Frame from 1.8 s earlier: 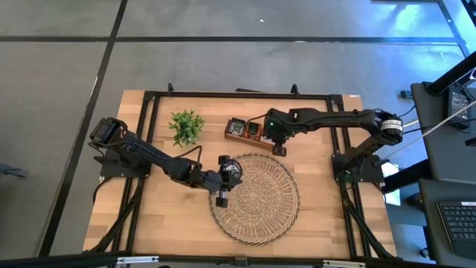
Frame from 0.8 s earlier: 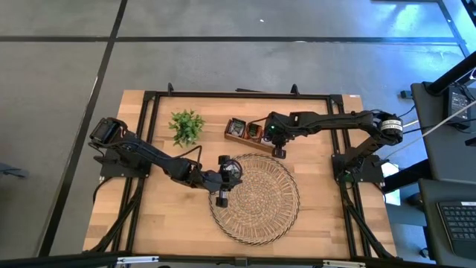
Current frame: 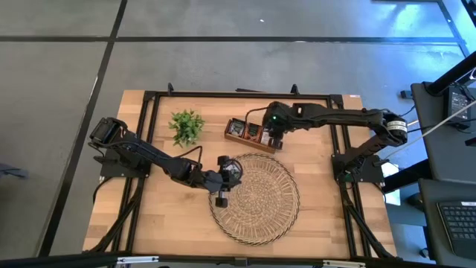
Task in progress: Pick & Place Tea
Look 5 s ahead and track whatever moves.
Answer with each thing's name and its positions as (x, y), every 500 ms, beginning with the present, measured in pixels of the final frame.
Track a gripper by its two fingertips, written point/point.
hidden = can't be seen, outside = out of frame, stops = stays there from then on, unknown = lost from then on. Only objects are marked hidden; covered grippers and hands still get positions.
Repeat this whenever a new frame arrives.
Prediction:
black tea packet: (233, 170) (234, 170) (234, 171) (235, 172) (237, 175) (238, 178) stops
round woven placemat: (254, 199) (254, 199) (254, 199) (254, 199) (256, 201) (257, 204) (258, 205) (259, 206) (256, 208) stops
robot's left gripper: (242, 182)/(242, 182) (229, 181)/(229, 181) (230, 173)/(230, 173) (228, 165)/(228, 166) (230, 172)/(230, 172) (230, 176)/(230, 176) (231, 177)/(231, 177) stops
robot's right gripper: (268, 133)/(270, 127) (249, 161)/(249, 154) (251, 171)/(249, 165) (251, 178)/(249, 171) (251, 183)/(249, 177) (246, 184)/(247, 180) (247, 183)/(250, 180) (245, 183)/(252, 178) (244, 183)/(251, 179) (239, 185)/(246, 180) (242, 183)/(245, 180)

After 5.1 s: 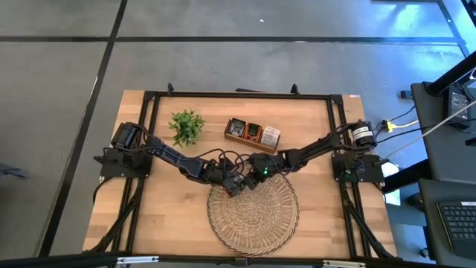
black tea packet: (238, 182) (239, 182) (243, 177) (246, 173) (245, 171) (244, 174) (243, 175) (243, 175) (244, 173) (245, 170) (243, 162)
robot's left gripper: (234, 179)/(234, 179) (234, 179)/(234, 179) (235, 175)/(235, 175) (240, 172)/(240, 173) (242, 172)/(243, 175) (242, 170)/(243, 175) (243, 173)/(243, 177) (243, 174)/(243, 174) (244, 176)/(244, 176) (244, 174)/(244, 174) (237, 163)/(237, 163)
robot's right gripper: (242, 183)/(245, 181) (244, 183)/(244, 183) (248, 180)/(248, 180) (257, 169)/(257, 169) (255, 172)/(255, 171) (253, 173)/(253, 172) (251, 172)/(251, 172) (251, 171)/(250, 169) (255, 170)/(255, 166) (258, 174)/(257, 163) (260, 171)/(258, 158)

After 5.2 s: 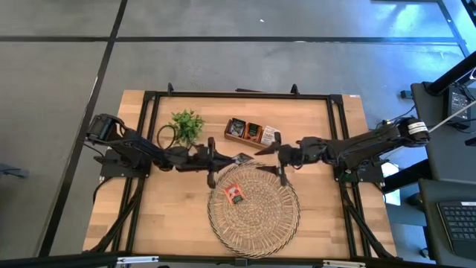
black tea packet: (242, 159) (241, 160) (240, 161) (240, 160) (239, 160) (241, 144) (238, 132) stops
robot's left gripper: (236, 160)/(236, 160) (235, 162)/(235, 162) (234, 162)/(234, 162) (234, 162)/(234, 163) (235, 159)/(234, 163) (226, 158)/(225, 164) (226, 166)/(225, 172) stops
robot's right gripper: (256, 167)/(255, 155) (249, 164)/(247, 151) (247, 164)/(246, 157) (247, 161)/(247, 161) (246, 158)/(246, 158) (247, 143)/(247, 143) (240, 132)/(240, 132) (240, 129)/(240, 129) (241, 132)/(241, 132) stops

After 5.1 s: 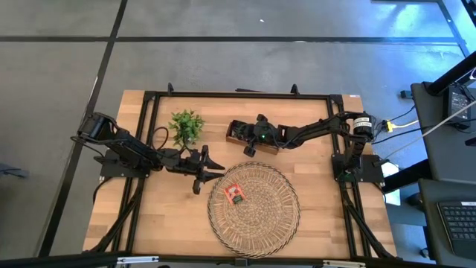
robot's left gripper: (225, 169)/(224, 175) (225, 169)/(224, 175) (230, 186)/(229, 192) (234, 191)/(234, 197) (231, 193)/(231, 198) (231, 192)/(233, 197) (231, 192)/(233, 195) (232, 194)/(232, 199) (231, 195)/(231, 201) stops
robot's right gripper: (241, 134)/(242, 132) (240, 129)/(243, 124) (242, 176)/(240, 170) (246, 195)/(243, 189) (247, 201)/(244, 195) (243, 192)/(243, 185) (246, 202)/(247, 198) (245, 204)/(246, 199) (239, 203)/(238, 197) (239, 201)/(239, 195) (240, 198)/(240, 192)

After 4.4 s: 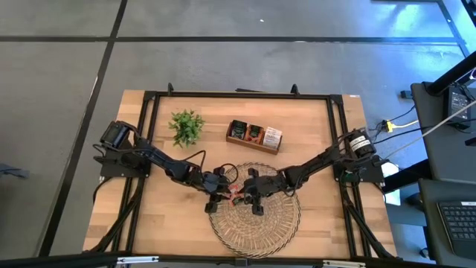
orange tea packet: (235, 194) (235, 193) (235, 192) (237, 189) (236, 189) (236, 189) (237, 189) (238, 189) (239, 189) (244, 176) (254, 137)
robot's right gripper: (239, 200)/(238, 194) (240, 200)/(240, 194) (240, 189)/(240, 182) (238, 178)/(239, 172) (241, 187)/(241, 181) (245, 187)/(246, 179) (245, 194)/(248, 184) (244, 193)/(248, 186) (246, 188)/(247, 186) (248, 178)/(248, 178) (262, 136)/(262, 136)

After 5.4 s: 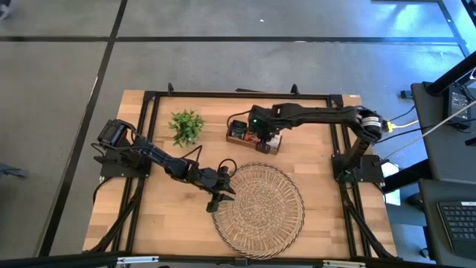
robot's left gripper: (236, 195)/(235, 200) (236, 195)/(234, 200) (235, 195)/(234, 200) (236, 192)/(235, 197) (235, 192)/(234, 197) (233, 192)/(233, 197) (208, 181)/(206, 186) (201, 165)/(198, 170) (201, 155)/(199, 160) stops
robot's right gripper: (260, 136)/(260, 136) (258, 140)/(258, 139) (257, 141)/(257, 140) (256, 141)/(256, 138) (252, 138)/(252, 135) (252, 139)/(252, 137) (272, 158)/(272, 155) (293, 165)/(292, 163) (295, 167)/(294, 164) (285, 170)/(285, 167) (275, 163)/(275, 161)

